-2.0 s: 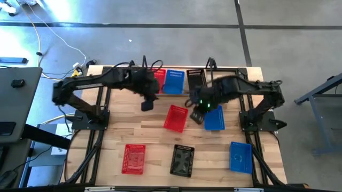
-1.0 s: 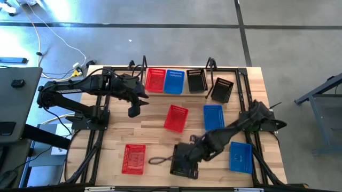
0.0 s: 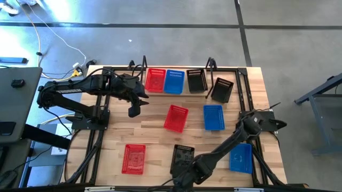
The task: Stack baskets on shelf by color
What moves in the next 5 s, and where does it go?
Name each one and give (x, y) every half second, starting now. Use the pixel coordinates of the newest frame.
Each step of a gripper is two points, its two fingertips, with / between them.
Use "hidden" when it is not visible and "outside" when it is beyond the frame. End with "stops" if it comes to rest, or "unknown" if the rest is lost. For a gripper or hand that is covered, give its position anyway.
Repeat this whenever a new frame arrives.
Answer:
black plastic basket: (182, 161) (182, 160) (182, 159) (184, 147) (188, 115) (193, 94) (195, 81) (196, 76) (196, 79) stops
robot's left gripper: (148, 98)/(149, 103) (148, 98)/(149, 103) (148, 97)/(149, 102) (148, 97)/(149, 102) (148, 97)/(149, 102) (149, 97)/(149, 102) (149, 97)/(149, 102) (149, 97)/(149, 102) (149, 95)/(149, 100) (155, 94)/(156, 99) (159, 98)/(160, 103)
robot's right gripper: (182, 182)/(182, 175) (184, 179)/(184, 174) (185, 176)/(185, 176) (188, 163)/(188, 163) (192, 129)/(192, 129) (199, 108)/(199, 108) (201, 93)/(201, 93) (201, 86)/(201, 86) (202, 89)/(202, 89) (202, 88)/(202, 87) (201, 89)/(201, 85)

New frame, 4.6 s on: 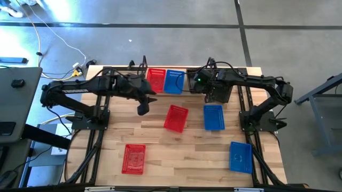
red plastic basket: (176, 118) (176, 118) (176, 118) (176, 118) (176, 118) (176, 118) (177, 119) (173, 115) (165, 98) (158, 82) (156, 78)
robot's left gripper: (156, 94)/(157, 100) (160, 100)/(160, 105) (164, 115)/(163, 120) (169, 124)/(167, 129) (171, 127)/(169, 132) (171, 129)/(170, 133) (170, 130)/(170, 131) (166, 125)/(166, 126) (157, 108)/(157, 108) (152, 91)/(152, 91) (152, 86)/(152, 86)
robot's right gripper: (202, 88)/(202, 87) (201, 88)/(201, 84) (197, 84)/(199, 80) (196, 84)/(198, 81) (196, 83)/(198, 80) (197, 84)/(200, 81) (197, 84)/(200, 81) stops

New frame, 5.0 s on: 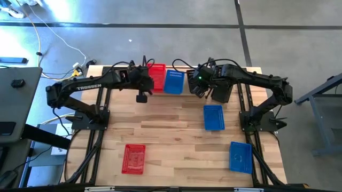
robot's left gripper: (152, 86)/(152, 86) (153, 86)/(153, 86) (154, 86)/(154, 86) (154, 84)/(154, 86) (154, 81)/(155, 87) (155, 86)/(155, 93) (155, 88)/(156, 95) (155, 88)/(156, 95) (155, 92)/(155, 99) stops
robot's right gripper: (200, 84)/(203, 81) (200, 84)/(203, 81) (200, 84)/(203, 80) (200, 89)/(203, 86) (203, 106)/(205, 102) (212, 115)/(213, 111) (219, 131)/(220, 127) (227, 150)/(228, 146) (234, 166)/(235, 162) (240, 173)/(241, 168) (241, 174)/(241, 169)

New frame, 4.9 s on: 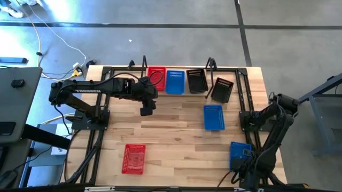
blue plastic basket: (240, 157) (240, 157) (232, 163) (216, 160) (194, 151) (182, 115) (176, 86) (175, 74) (176, 78) (178, 76) (180, 78)
robot's left gripper: (155, 95)/(155, 102) (155, 95)/(155, 102) (154, 95)/(155, 101) (153, 90)/(154, 96) (149, 89)/(149, 95) (144, 90)/(145, 96) (143, 89)/(144, 95) (142, 87)/(144, 93) stops
robot's right gripper: (241, 174)/(241, 170) (243, 174)/(243, 172) (236, 181)/(236, 181) (219, 181)/(219, 181) (198, 162)/(198, 162) (184, 126)/(184, 126) (182, 98)/(182, 98) (179, 85)/(179, 85) (180, 90)/(180, 90) stops

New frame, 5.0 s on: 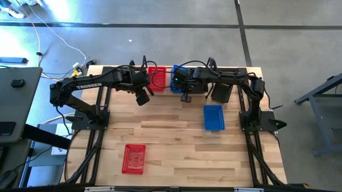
red plastic basket: (134, 159) (134, 159) (134, 159) (134, 159) (134, 159) (134, 159) (134, 159) (134, 159) (134, 159) (137, 157) (145, 146)
robot's left gripper: (141, 86)/(144, 92) (141, 86)/(144, 92) (141, 86)/(144, 92) (142, 90)/(145, 95) (145, 112)/(146, 118) (137, 137)/(136, 143) (132, 156)/(131, 163) (130, 168)/(129, 175) (129, 169)/(128, 176) (130, 171)/(130, 171) (138, 160)/(138, 160)
robot's right gripper: (183, 89)/(183, 89) (183, 88)/(183, 88) (183, 87)/(183, 86) (180, 87)/(180, 84) (181, 83)/(183, 80) (182, 87)/(184, 84) (185, 99)/(186, 96) (187, 103)/(189, 100) (189, 104)/(190, 101) (192, 105)/(194, 102) (194, 103)/(196, 100)

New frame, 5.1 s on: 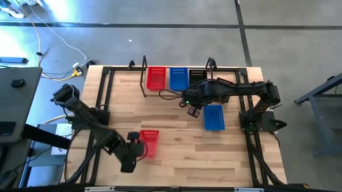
red plastic basket: (148, 143) (154, 121) (155, 94) (156, 81) (156, 77) stops
robot's left gripper: (140, 156)/(140, 156) (148, 133)/(148, 133) (152, 107)/(152, 107) (150, 87)/(150, 87) (151, 87)/(151, 87) (150, 85)/(150, 85) (151, 83)/(151, 84) (151, 82)/(151, 85) (149, 80)/(150, 87) (150, 75)/(151, 82) (150, 74)/(152, 81)
robot's right gripper: (195, 102)/(196, 99) (199, 91)/(201, 88) (202, 84)/(204, 81) (203, 81)/(205, 78) (202, 81)/(204, 78) (201, 84)/(204, 81) (200, 91)/(203, 88) (202, 97)/(205, 95) (210, 97)/(214, 94) (217, 86)/(220, 84) (222, 91)/(225, 89)

